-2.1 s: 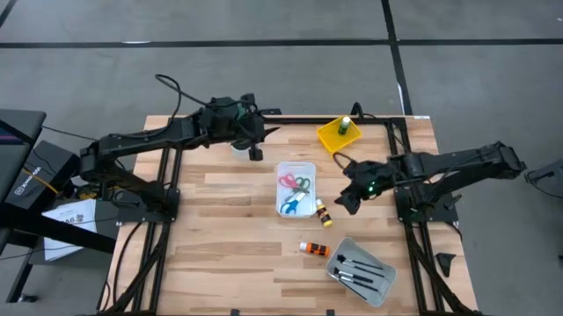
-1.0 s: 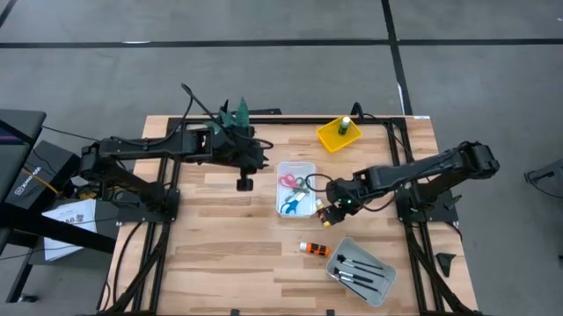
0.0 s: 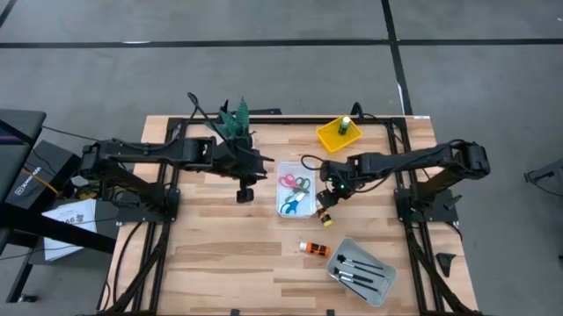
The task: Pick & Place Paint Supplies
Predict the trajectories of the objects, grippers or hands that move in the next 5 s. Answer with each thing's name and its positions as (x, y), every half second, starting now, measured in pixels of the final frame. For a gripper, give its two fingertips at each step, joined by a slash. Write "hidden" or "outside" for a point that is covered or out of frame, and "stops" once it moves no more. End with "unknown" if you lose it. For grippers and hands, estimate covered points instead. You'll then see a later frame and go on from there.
yellow paint bottle: (324, 212) (324, 212) (324, 212) (324, 212) (324, 212) (324, 212) (324, 212) (324, 212) (326, 212) (326, 204) (324, 182)
robot's right gripper: (327, 202)/(336, 198) (323, 208)/(332, 203) (319, 207)/(328, 203) (326, 223)/(335, 217) (324, 222)/(334, 217) (324, 223)/(333, 218) (319, 210)/(328, 207) (318, 206)/(327, 202) (318, 206)/(327, 202) (320, 205)/(327, 203) (320, 191)/(327, 189)

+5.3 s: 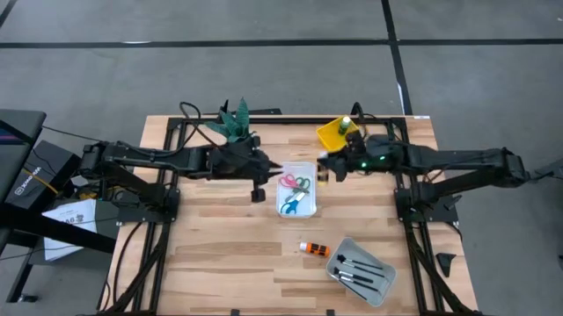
yellow paint bottle: (323, 169) (324, 146) (324, 123) (325, 119) (324, 119) (322, 126) (309, 145) (300, 164) (299, 175) stops
robot's left gripper: (281, 169)/(282, 172) (289, 125)/(291, 132) (307, 123)/(308, 133) (321, 124)/(323, 134) (323, 133)/(323, 139) (323, 134)/(323, 139) (304, 154)/(304, 160) (291, 177)/(291, 183) (291, 180)/(290, 186) (289, 188)/(288, 194) (289, 184)/(289, 190)
robot's right gripper: (317, 162)/(321, 159) (319, 124)/(321, 118) (325, 111)/(326, 105) (325, 113)/(326, 106) (325, 112)/(326, 106) (324, 114)/(325, 107) (319, 138)/(318, 129) (319, 160)/(317, 151) (315, 177)/(312, 167) (308, 180)/(305, 170) (308, 179)/(306, 171)

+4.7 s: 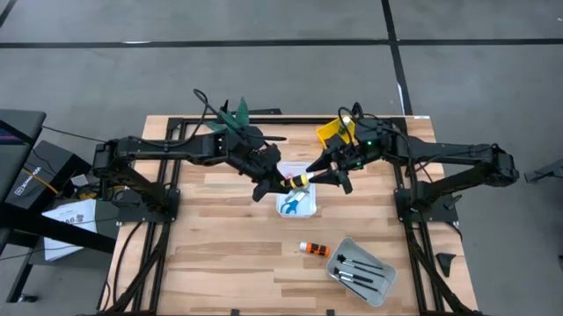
yellow paint bottle: (297, 181) (299, 177) (300, 176) (300, 176) (300, 178) (300, 177) (299, 176) (313, 160) (327, 134) (330, 124) (332, 127)
robot's left gripper: (289, 186)/(289, 192) (291, 183)/(291, 189) (291, 182)/(291, 188) (290, 184)/(290, 190) (291, 185)/(291, 190) (291, 185)/(291, 190) (274, 188)/(275, 198) (248, 183)/(251, 193) (243, 179)/(247, 187) stops
robot's right gripper: (308, 180)/(306, 171) (308, 179)/(306, 170) (308, 177)/(307, 171) (308, 178)/(307, 171) (309, 178)/(307, 170) (308, 176)/(307, 171) (308, 175)/(307, 170) (318, 162)/(320, 158) (331, 134)/(335, 131) (330, 122)/(334, 118) (333, 124)/(338, 121)

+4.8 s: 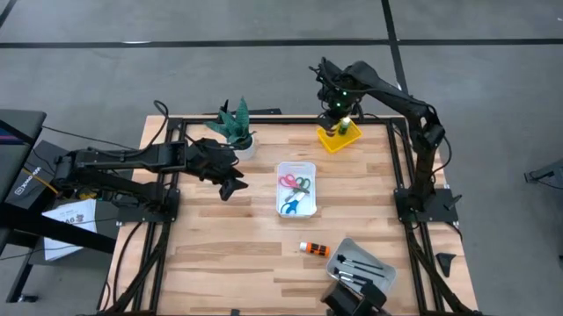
robot's right gripper: (330, 123)/(335, 120) (332, 125)/(337, 122) (332, 126)/(336, 123) (332, 123)/(336, 119) (333, 123)/(336, 119) (333, 127)/(335, 123) (334, 126)/(337, 123) (334, 125)/(337, 120) (332, 122)/(336, 117) (330, 103)/(336, 97) (340, 116)/(343, 109)

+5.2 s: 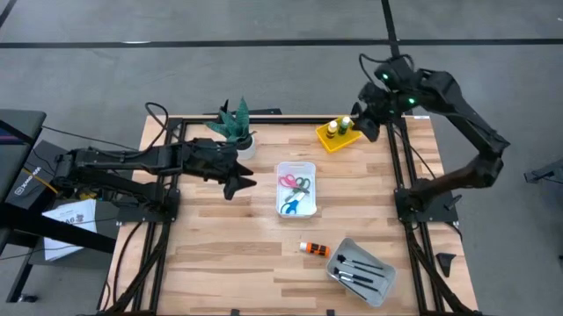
orange paint bottle: (315, 249) (315, 249) (315, 249) (315, 249) (315, 249) (315, 249) (313, 250) (306, 255) (297, 262) (291, 267) (291, 267)
robot's left gripper: (254, 174)/(257, 183) (254, 183)/(256, 193) (239, 258)/(235, 270) (290, 264)/(289, 278) (320, 244)/(318, 258) (319, 248)/(317, 260) (316, 240)/(314, 253) (315, 247)/(313, 259) (295, 256)/(294, 266) (282, 259)/(282, 273) (305, 248)/(305, 263)
robot's right gripper: (350, 127)/(353, 120) (359, 134)/(363, 128) (365, 149)/(367, 142) (379, 153)/(380, 144) stops

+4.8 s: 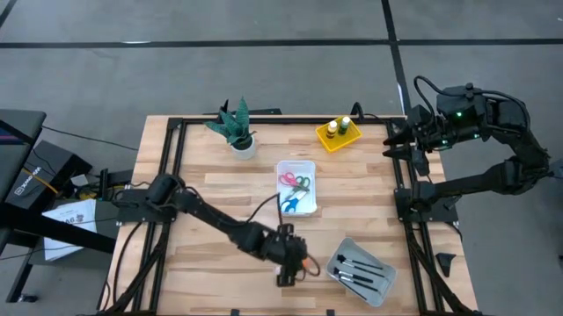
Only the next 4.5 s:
orange paint bottle: (292, 267) (290, 267) (289, 267) (289, 262) (296, 241) (321, 175) (321, 136) (312, 125) (295, 112) (265, 90)
robot's left gripper: (298, 252)/(299, 269) (303, 258)/(302, 273) (303, 258)/(303, 272) (298, 257)/(301, 266) (306, 239)/(309, 246) (332, 159)/(337, 168) (326, 123)/(329, 134) (315, 110)/(318, 123) (288, 92)/(290, 104) (253, 63)/(249, 68)
robot's right gripper: (382, 154)/(383, 144) (382, 154)/(383, 145) (384, 152)/(385, 143) (384, 152)/(386, 143) (385, 153)/(386, 144) (394, 134)/(394, 125) (357, 139)/(355, 128) (329, 145)/(325, 133) (320, 146)/(316, 134) (316, 122)/(319, 105)

